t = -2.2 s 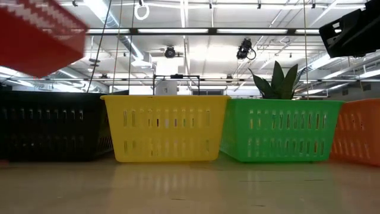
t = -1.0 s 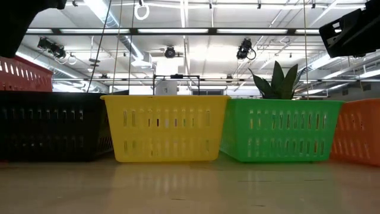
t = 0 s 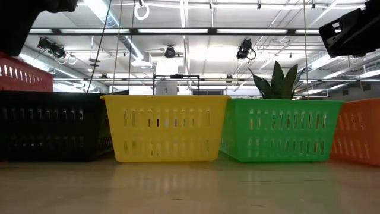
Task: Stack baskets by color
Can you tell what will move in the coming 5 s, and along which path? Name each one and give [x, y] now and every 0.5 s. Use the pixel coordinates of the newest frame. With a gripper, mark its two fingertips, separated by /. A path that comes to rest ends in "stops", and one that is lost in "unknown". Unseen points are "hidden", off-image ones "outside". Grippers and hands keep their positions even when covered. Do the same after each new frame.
red plastic basket: [17, 84] [11, 97] hidden hidden hidden hidden hidden hidden hidden hidden hidden
robot's left gripper: [5, 58]/[8, 58] [3, 79]/[10, 79] [21, 46]/[47, 42] [88, 64]/[89, 63] [206, 59]/[207, 58] [155, 88]/[162, 88] [94, 101]/[105, 106] [71, 122]/[81, 127] [92, 104]/[100, 107] [80, 118]/[92, 123] [85, 124]/[88, 125]
robot's right gripper: [343, 48]/[328, 52] [343, 48]/[328, 52] [342, 47]/[328, 51] [342, 43]/[327, 47] [352, 29]/[334, 35] [313, 46]/[306, 50] [309, 57]/[308, 58] [334, 44]/[333, 45] outside outside outside

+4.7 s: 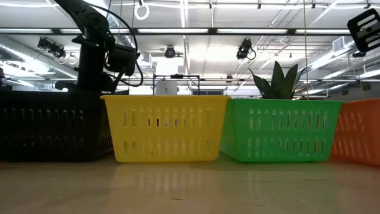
orange plastic basket: hidden hidden [159, 72] [256, 52] [285, 44] [284, 49] [302, 39] [321, 62] [340, 85] [353, 107] [354, 122]
robot's left gripper: [82, 121]/[91, 125] [84, 123]/[85, 123] [138, 71]/[138, 71] [216, 59]/[215, 59] [245, 53]/[245, 54] [243, 60]/[242, 61] [228, 48]/[226, 51] [180, 44]/[182, 48] [180, 39]/[181, 42] stops
robot's right gripper: outside outside outside outside [358, 1]/[329, 4] [339, 41]/[318, 42] outside outside outside outside outside

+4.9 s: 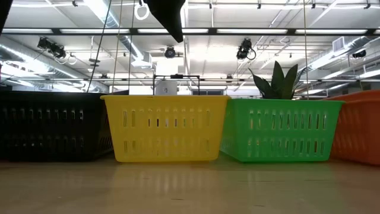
black plastic basket: [56, 125] [56, 125] [56, 125] [56, 125] [56, 125] [53, 126] [49, 126] stops
yellow plastic basket: [166, 128] [166, 128] [166, 128] [166, 128] [166, 128] [161, 127] [156, 127] stops
green plastic basket: [279, 130] [279, 130] [279, 130] [279, 130] [279, 130] [281, 130] [284, 130] [291, 130] [294, 130] stops
orange plastic basket: [355, 131] [355, 131] [355, 131] [355, 131] [355, 131] [358, 131] [362, 130] [367, 130] stops
orange plastic basket: [354, 122] [354, 122] [354, 122] [354, 122] [354, 122] [357, 122] [362, 121] [367, 120] stops
robot's left gripper: [180, 40]/[181, 42] [180, 38]/[181, 39] [180, 38]/[181, 39] [180, 38]/[181, 39] [179, 39]/[180, 40] [180, 39]/[180, 40] [177, 31]/[178, 31] [175, 28]/[176, 28] [179, 29]/[180, 29] [202, 88]/[205, 88] [203, 109]/[207, 111]
robot's right gripper: outside outside outside outside outside outside outside outside outside outside/[377, 23] outside

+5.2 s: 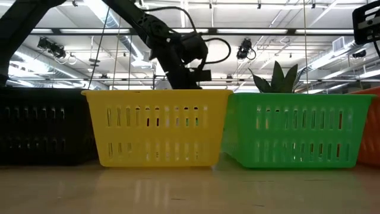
green plastic basket: hidden hidden [203, 88] [234, 69] [266, 50] [280, 56] [284, 68] [286, 73] [289, 91] [292, 112] [293, 121]
robot's left gripper: [199, 117]/[201, 119] [197, 123]/[197, 123] [201, 81]/[201, 82] outside outside [286, 16]/[289, 14] [278, 35]/[295, 27] [271, 41]/[306, 18] [293, 58]/[304, 53] [262, 11]/[273, 1] [205, 34]/[205, 33]

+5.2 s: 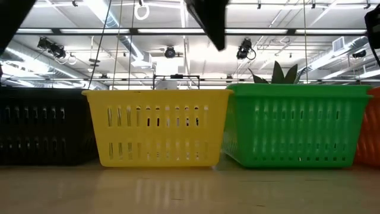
black plastic basket: [49, 126] [49, 126] [49, 126] [49, 126] [49, 126] [49, 126] [49, 126] [50, 125] [51, 122] [53, 120] [54, 121]
yellow plastic basket: [159, 127] [159, 127] [159, 127] [159, 127] [159, 127] [160, 127] [161, 127] [162, 124] [164, 118] [167, 112] [168, 115]
green plastic basket: [293, 130] [293, 130] [293, 130] [293, 130] [293, 130] [295, 130] [296, 130] [297, 128] [299, 125] [302, 122] [302, 123]
green plastic basket: [293, 121] [293, 121] [293, 121] [293, 121] [293, 121] [295, 121] [296, 121] [297, 119] [299, 116] [302, 113] [302, 114]
yellow plastic basket: hidden hidden hidden [240, 81] [197, 64] [171, 69] [173, 63] [173, 62] [170, 78] [168, 94] [168, 106]
robot's left gripper: [220, 48]/[220, 48] [257, 92]/[259, 91] [250, 124]/[256, 127] [260, 109]/[261, 109] [200, 47]/[201, 48] [171, 50]/[171, 50] [169, 38]/[169, 38] [170, 55]/[170, 55] [158, 39]/[157, 35] [199, 69]/[206, 67] [191, 66]/[193, 63]

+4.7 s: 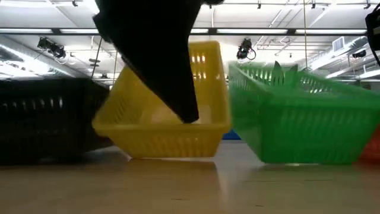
black plastic basket: [53, 119] [55, 122] [56, 125] [57, 126] [57, 126] [56, 126] [54, 126] [53, 126] stops
yellow plastic basket: [167, 110] [169, 118] [171, 126] [172, 129] [170, 129] [167, 129] [162, 129] [159, 129] stops
green plastic basket: [303, 121] [302, 125] [301, 129] [300, 130] [300, 130] [300, 130] [300, 130] [297, 130] [291, 130] [286, 130] [288, 130]
orange plastic basket: [373, 132] [374, 132] [375, 132] [375, 132] [375, 132] [375, 132] [375, 132] [372, 132] [368, 132] [363, 131] [364, 131]
orange plastic basket: [373, 123] [374, 123] [375, 123] [375, 123] [375, 123] [375, 123] [375, 123] [372, 123] [368, 122] [363, 121] [364, 122]
green plastic basket: [303, 112] [302, 116] [301, 120] [300, 122] [300, 122] [300, 122] [300, 122] [297, 122] [291, 122] [286, 121] [288, 122]
yellow plastic basket: [167, 101] [169, 110] [171, 119] [172, 122] [170, 122] [167, 121] [162, 120] [159, 120] stops
robot's left gripper: [196, 113]/[200, 113] [209, 28]/[211, 26] [198, 109]/[198, 109] [199, 72]/[199, 71] [171, 120]/[171, 120] [156, 105]/[156, 105] [190, 105]/[190, 105] [190, 132]/[191, 132] [187, 127]/[188, 127] [168, 128]/[169, 128] [178, 83]/[179, 83]

